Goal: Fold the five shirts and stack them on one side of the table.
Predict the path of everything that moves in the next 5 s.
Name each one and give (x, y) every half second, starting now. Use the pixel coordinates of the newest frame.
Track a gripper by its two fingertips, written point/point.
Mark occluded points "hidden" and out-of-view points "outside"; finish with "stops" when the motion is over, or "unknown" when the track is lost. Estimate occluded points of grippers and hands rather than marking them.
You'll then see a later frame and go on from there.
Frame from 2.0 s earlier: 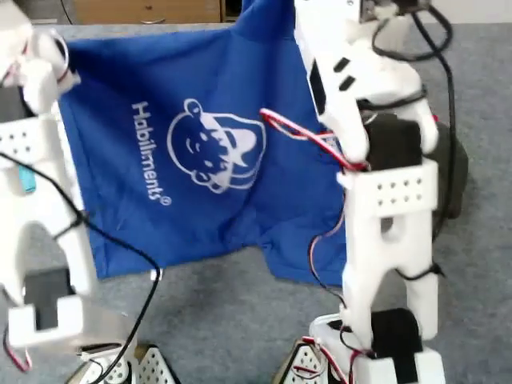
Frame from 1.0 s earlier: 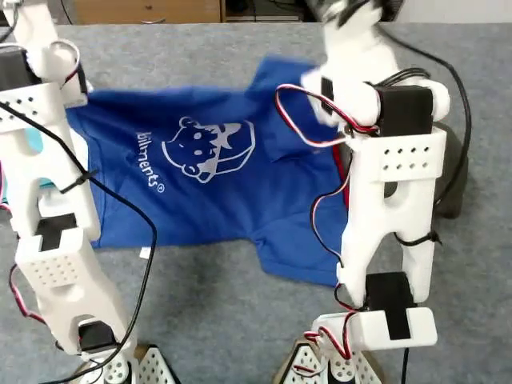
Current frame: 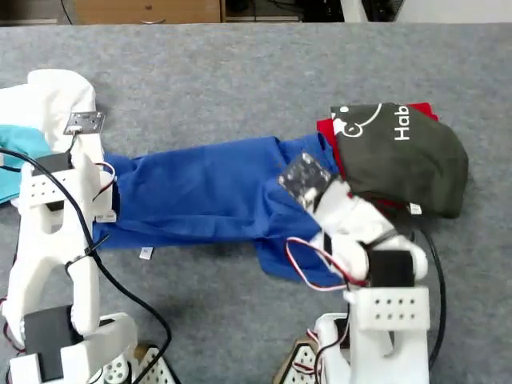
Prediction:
blue T-shirt: (232, 202) (227, 180) (221, 158) (218, 138) (196, 104) (226, 104) (268, 236) (242, 188) (203, 156) (203, 154) (210, 190)
left gripper: (112, 187)/(106, 187) (101, 129)/(94, 130) (89, 72)/(83, 73) (81, 49)/(75, 51) (21, 23)/(15, 26) outside outside (10, 177)/(6, 181) (42, 79)/(36, 82) (64, 76)/(57, 78) (102, 150)/(96, 152)
right gripper: (302, 202)/(307, 198) (314, 139)/(320, 136) (326, 77)/(332, 74) outside outside outside (502, 108)/(510, 108) (416, 2)/(448, 2) outside outside (276, 70)/(282, 67)

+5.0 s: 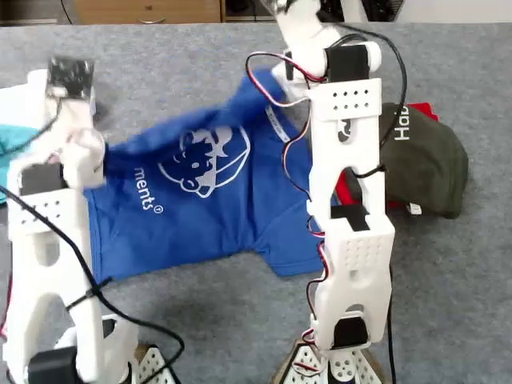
blue T-shirt: (210, 190) (213, 198) (217, 206) (221, 209) (224, 210) stops
left gripper: (102, 150)/(96, 152) (110, 186)/(103, 187) (117, 222)/(111, 223) (115, 240)/(101, 241) (109, 243)/(86, 246) (93, 212)/(66, 217) (106, 171)/(78, 174) (109, 185)/(82, 189) (102, 192)/(77, 197) (108, 197)/(85, 201) (112, 204)/(96, 207)
right gripper: (276, 70)/(282, 67) (276, 131)/(283, 128) (277, 192)/(283, 188) (296, 223)/(308, 214) (317, 236)/(335, 223) (324, 210)/(346, 196) (305, 146)/(326, 134) (297, 136)/(319, 127) (303, 131)/(325, 124) (287, 135)/(309, 129) (279, 142)/(295, 137)

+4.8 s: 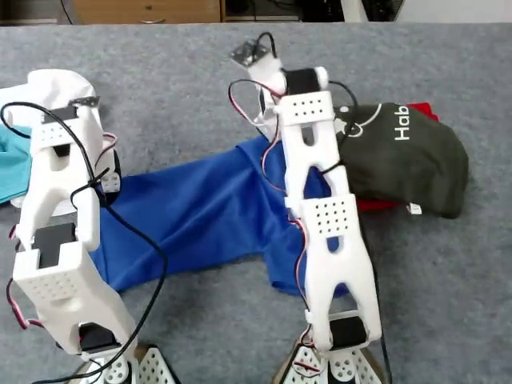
blue T-shirt: (224, 214) (224, 214) (222, 210) (222, 210) (222, 210) (222, 210) (222, 210) (222, 210) (217, 208) (206, 203) (199, 202)
left gripper: (113, 200)/(90, 204) (112, 210)/(106, 211) (91, 204)/(85, 206) (91, 209)/(79, 213) (91, 214)/(73, 219) (95, 229)/(74, 234) (106, 262)/(90, 266) stops
right gripper: (274, 138)/(296, 132) (288, 146)/(294, 144) (300, 144)/(306, 142) (303, 157)/(311, 151) (305, 170)/(316, 160) (304, 200)/(314, 187) (291, 265)/(298, 248) (289, 269)/(294, 257) (290, 245)/(293, 239) (278, 197)/(281, 191) (240, 170)/(245, 161)

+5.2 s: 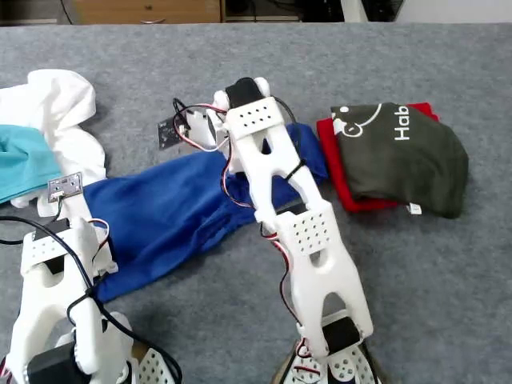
blue T-shirt: (199, 202) (199, 202) (199, 202) (198, 202) (198, 202) (198, 202) (198, 202) (198, 202) (192, 203) (164, 208) (134, 203)
left gripper: (106, 262)/(90, 266) (106, 262)/(90, 266) (106, 262)/(90, 266) (96, 247)/(77, 254) (86, 233)/(64, 242) (98, 223)/(71, 236) (95, 233)/(68, 246) (97, 240)/(71, 252) (87, 239)/(74, 245) (45, 224)/(40, 228) (26, 185)/(21, 189)
right gripper: (231, 166)/(238, 152) (258, 134)/(264, 117) (241, 156)/(250, 141) (253, 140)/(264, 126) (265, 124)/(279, 112) (291, 200)/(303, 190) (297, 224)/(306, 216) (296, 225)/(306, 217) (296, 225)/(306, 217) (299, 225)/(308, 217) (316, 228)/(327, 224)

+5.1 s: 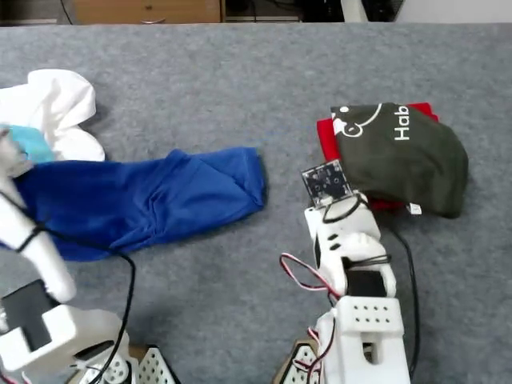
blue T-shirt: (128, 202) (176, 194) (195, 192) (195, 190) (195, 190) (195, 190) (195, 190) (195, 190) (196, 190) (198, 191) (200, 191)
left gripper: (22, 177)/(18, 182) (174, 144)/(167, 144) (234, 147)/(228, 146) (252, 149)/(236, 146) (162, 100)/(137, 100) (50, 170)/(31, 181) (75, 210)/(59, 219) (100, 249)/(86, 256) (105, 257)/(92, 265) stops
right gripper: (320, 229)/(330, 225) (318, 234)/(329, 230) (318, 234)/(329, 230) (318, 234)/(329, 230) (320, 230)/(330, 226) (239, 201)/(253, 186) (206, 191)/(216, 178) (172, 181)/(179, 170) (196, 168)/(201, 162) (242, 182)/(247, 178) (241, 167)/(254, 156)

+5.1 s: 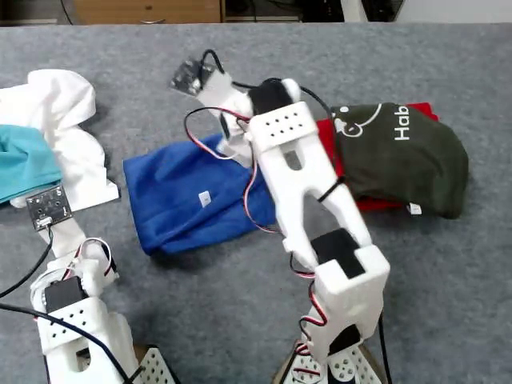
left gripper: (105, 258)/(92, 265) (105, 258)/(92, 265) (105, 258)/(92, 265) (112, 241)/(96, 246) (132, 203)/(111, 204) (150, 177)/(131, 177) (153, 168)/(140, 168) (144, 158)/(136, 158) (130, 158)/(121, 159) (117, 165)/(100, 166) (113, 174)/(96, 175)
right gripper: (238, 162)/(254, 149) (246, 187)/(254, 182) (269, 189)/(275, 186) (262, 159)/(268, 156) (250, 146)/(256, 142) (249, 164)/(255, 160) (248, 170)/(255, 165) (253, 173)/(263, 167) (259, 159)/(272, 152) (259, 193)/(273, 188) (228, 196)/(246, 195)

